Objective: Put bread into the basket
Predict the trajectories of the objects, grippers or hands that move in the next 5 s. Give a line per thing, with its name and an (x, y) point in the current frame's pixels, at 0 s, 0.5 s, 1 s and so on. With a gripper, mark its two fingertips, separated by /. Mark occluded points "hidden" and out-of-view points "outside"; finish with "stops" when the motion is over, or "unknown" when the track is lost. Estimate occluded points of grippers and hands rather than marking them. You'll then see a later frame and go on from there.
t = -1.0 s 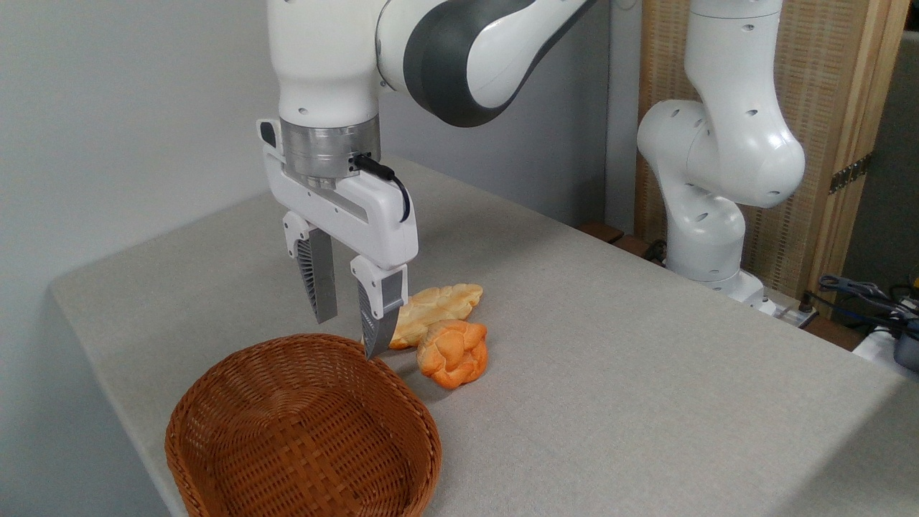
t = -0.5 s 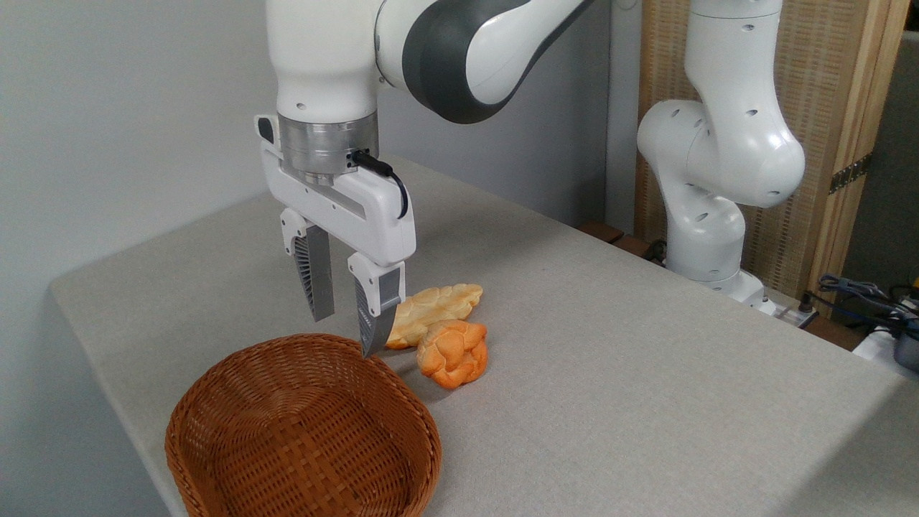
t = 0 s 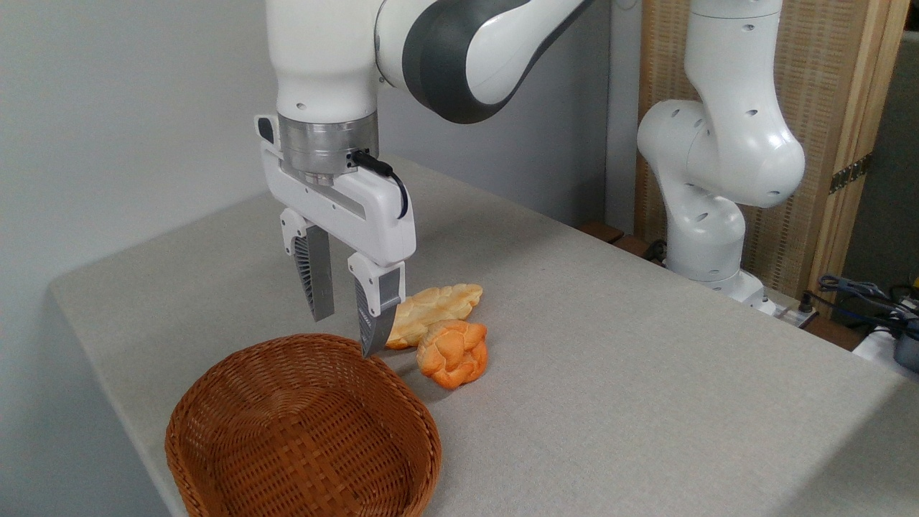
round orange bread roll: (452, 353) (452, 353) (452, 353) (452, 353) (452, 353) (452, 354) (452, 355) (452, 355) (452, 355) (410, 322) (377, 340)
white gripper with gray fingers: (323, 319)/(370, 353) (323, 319)/(372, 355) (352, 320)/(399, 355) (386, 328)/(430, 364) (421, 336)/(461, 373) (434, 340)/(470, 375) (434, 342)/(464, 372) (434, 342)/(459, 368) (435, 342)/(455, 363) (393, 305)/(415, 329) (362, 317)/(388, 345)

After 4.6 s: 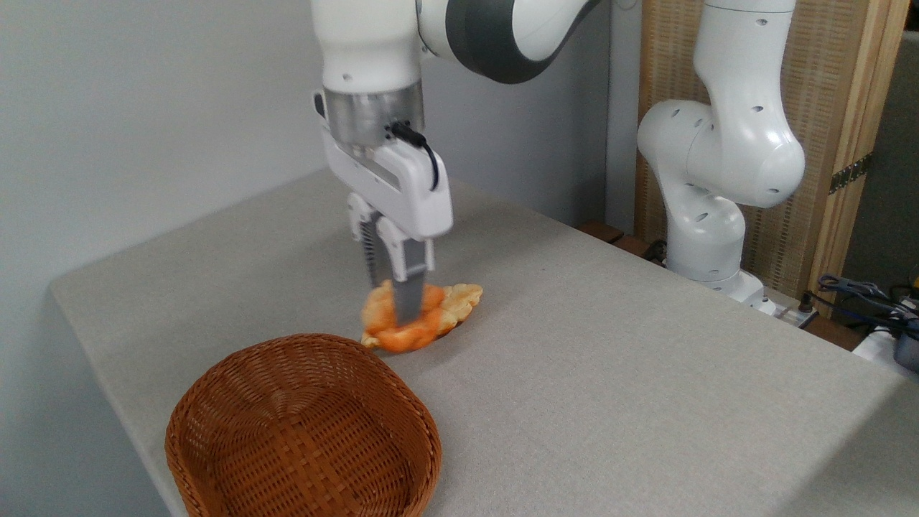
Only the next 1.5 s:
round orange bread roll: (402, 316) (371, 346) (341, 376) (316, 401)
white gripper with gray fingers: (385, 297)/(406, 322) (356, 322)/(384, 351) (327, 348)/(361, 381) (304, 368)/(343, 405)

